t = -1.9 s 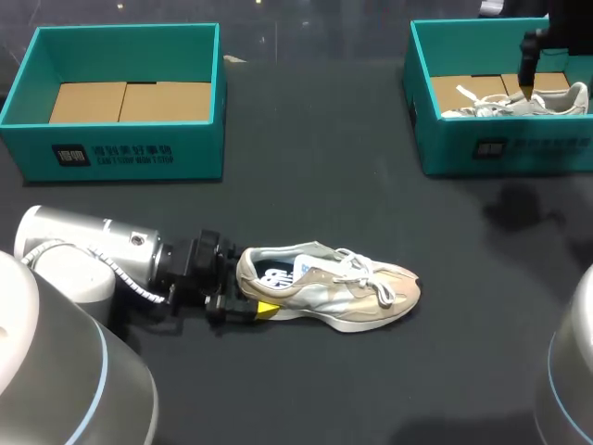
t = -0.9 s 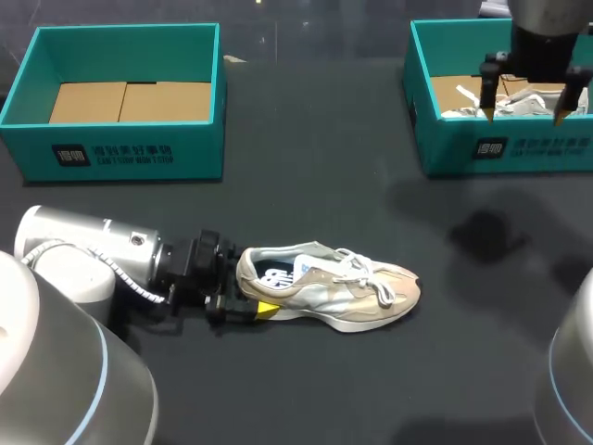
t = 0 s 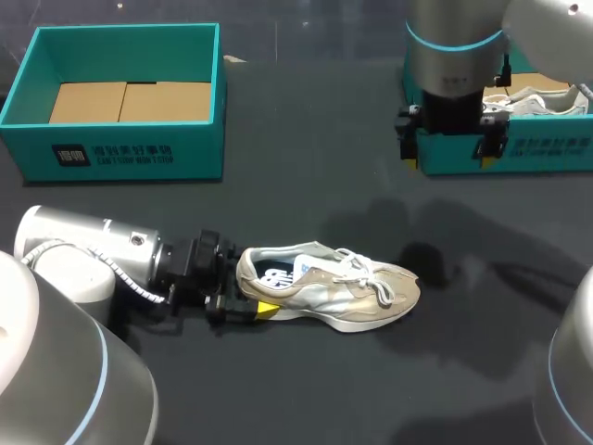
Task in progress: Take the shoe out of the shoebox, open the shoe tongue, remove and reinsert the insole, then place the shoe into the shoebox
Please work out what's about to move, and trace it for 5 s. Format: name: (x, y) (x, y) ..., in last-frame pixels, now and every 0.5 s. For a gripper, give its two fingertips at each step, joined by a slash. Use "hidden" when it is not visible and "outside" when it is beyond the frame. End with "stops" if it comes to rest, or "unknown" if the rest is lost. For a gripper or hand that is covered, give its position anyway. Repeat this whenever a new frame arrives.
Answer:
robot's right gripper: (417, 166)/(475, 164) (389, 186)/(447, 187) (329, 210)/(387, 208) (312, 223)/(369, 218) (295, 237)/(351, 230) (280, 256)/(334, 244) (285, 267)/(335, 251) (288, 273)/(335, 254) (295, 276)/(339, 255) (308, 273)/(346, 256) (320, 268)/(352, 255)

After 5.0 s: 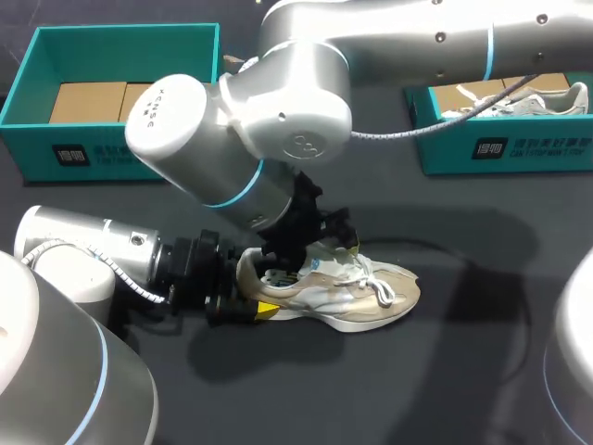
robot's right gripper: (320, 268)/(352, 255) (316, 273)/(340, 264) (311, 279)/(334, 270) (322, 272)/(323, 272) (347, 261)/(349, 261) (369, 257)/(371, 257) (391, 261)/(393, 261) (404, 265)/(406, 265) (397, 266)/(436, 274) (393, 246)/(438, 251) (381, 228)/(420, 222)

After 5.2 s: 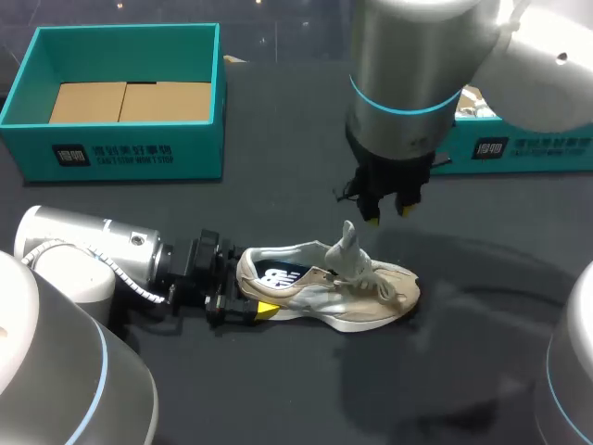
robot's right gripper: (373, 222)/(396, 214) (339, 226)/(339, 226) (308, 242)/(308, 242) (283, 248)/(283, 248) (278, 264)/(278, 264) (279, 271)/(279, 271) (285, 266)/(285, 266) (289, 270)/(289, 270) (296, 274)/(296, 274) (291, 275)/(291, 275) (306, 277)/(306, 277)

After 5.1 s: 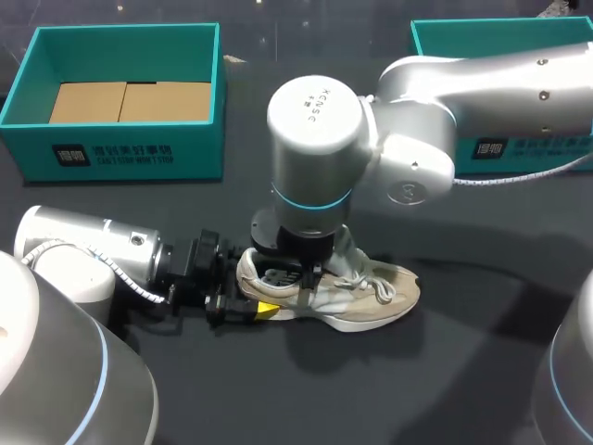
black insole with white logo: (330, 289) (330, 289) (330, 289) (330, 289) (329, 289) (328, 288) (323, 285) (316, 282) (310, 278) (304, 276) (303, 275)
robot's right gripper: (309, 277)/(309, 277) (319, 286)/(321, 270) (323, 297)/(326, 278) (326, 299)/(327, 291) (323, 297)/(323, 295) (325, 292)/(325, 291) (328, 282)/(328, 282) (331, 276)/(331, 275) (313, 270)/(313, 269) (303, 271)/(301, 263) (301, 270)/(298, 253)

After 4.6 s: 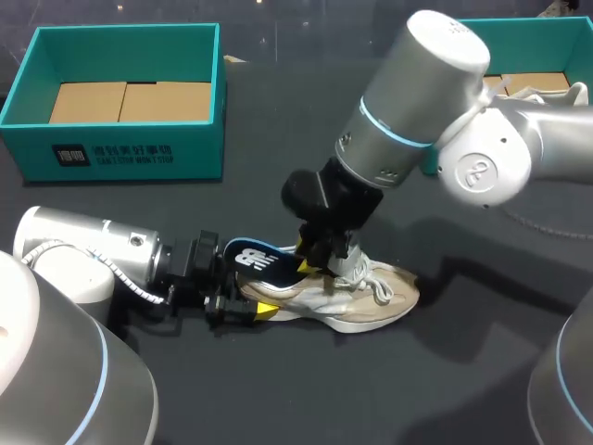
black insole with white logo: (303, 275) (303, 275) (303, 275) (303, 275) (303, 275) (303, 275) (300, 275) (279, 265) (261, 258) (250, 235) (243, 212)
robot's right gripper: (302, 273)/(299, 259) (299, 269)/(296, 252) (292, 265)/(288, 248) (285, 270)/(280, 256) (282, 274)/(278, 261) (286, 278)/(281, 267) (280, 273)/(279, 272) (260, 266)/(259, 264) (247, 260)/(246, 259) (229, 235)/(228, 233) (223, 212)/(222, 210)

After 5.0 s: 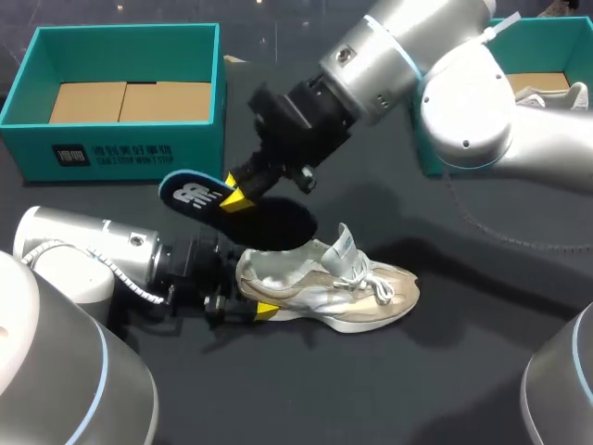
black insole with white logo: (243, 212) (275, 200) (307, 188) (339, 176) (369, 176) (392, 184) (406, 195) (414, 205) (418, 208) stops
robot's left gripper: (280, 270)/(277, 308) (280, 270)/(277, 308) (280, 270)/(277, 308) (280, 270)/(277, 308) (280, 270)/(277, 308) (280, 270)/(277, 308) (280, 270)/(277, 308) (280, 270)/(277, 308) (280, 270)/(277, 309) (277, 269)/(272, 312) (265, 270)/(260, 313)
robot's right gripper: (223, 212)/(222, 210) (245, 196)/(245, 193) (280, 165)/(280, 163) (323, 160)/(323, 158) (362, 162)/(362, 160) (384, 167)/(384, 165) (401, 175)/(401, 173) (408, 186)/(408, 184) (414, 189)/(413, 187) stops

